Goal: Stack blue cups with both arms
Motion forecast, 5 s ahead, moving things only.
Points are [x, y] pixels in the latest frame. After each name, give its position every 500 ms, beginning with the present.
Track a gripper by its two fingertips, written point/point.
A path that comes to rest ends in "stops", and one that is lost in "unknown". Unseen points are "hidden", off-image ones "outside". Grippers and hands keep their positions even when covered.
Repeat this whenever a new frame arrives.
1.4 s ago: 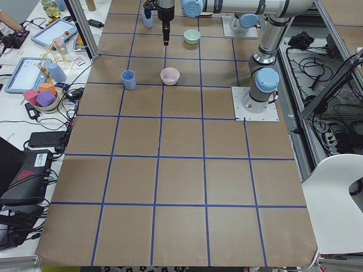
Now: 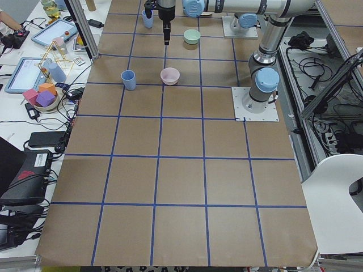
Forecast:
blue cup: [129, 80] [129, 80] [129, 80] [129, 80] [129, 80] [129, 80] [129, 78] [129, 74] [133, 68] [150, 58] [161, 53]
blue cup: [148, 19] [148, 19] [148, 19] [148, 19] [148, 19] [148, 19] [148, 19] [149, 18] [149, 17] [147, 12] [145, 8]
robot's left gripper: [167, 46]/[167, 34] [167, 46]/[167, 34] [166, 46]/[166, 35] [161, 49]/[161, 38] [144, 63]/[145, 52] [132, 71]/[135, 61] [129, 76]/[133, 66] [130, 77]/[131, 75] [134, 61]/[134, 61] [152, 48]/[152, 48] [164, 51]/[164, 49]
robot's right gripper: outside outside outside outside [147, 7]/[149, 0] [151, 14]/[153, 7] [152, 17]/[154, 11] [153, 16]/[154, 14] [153, 15]/[153, 14] [149, 9]/[150, 8] [148, 3]/[148, 3]

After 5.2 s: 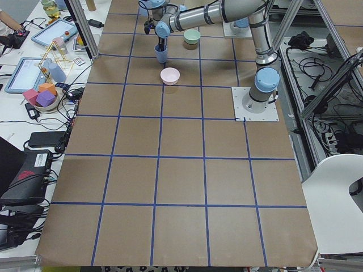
blue cup: [144, 8] hidden [151, 18] [155, 24] [160, 32] [164, 40] [163, 39] [162, 40] [161, 46] stops
robot's left gripper: [163, 51]/[164, 47] [154, 45]/[153, 33] [151, 40]/[149, 27] [160, 48]/[159, 37] stops
robot's right gripper: [148, 3]/[148, 3] [149, 6]/[149, 6] [156, 15]/[156, 15] [165, 28]/[166, 27] [167, 35]/[167, 35] [167, 36]/[167, 36] [166, 36]/[166, 35] [166, 36]/[166, 35] [165, 36]/[166, 36] [160, 32]/[163, 27] [155, 6]/outside

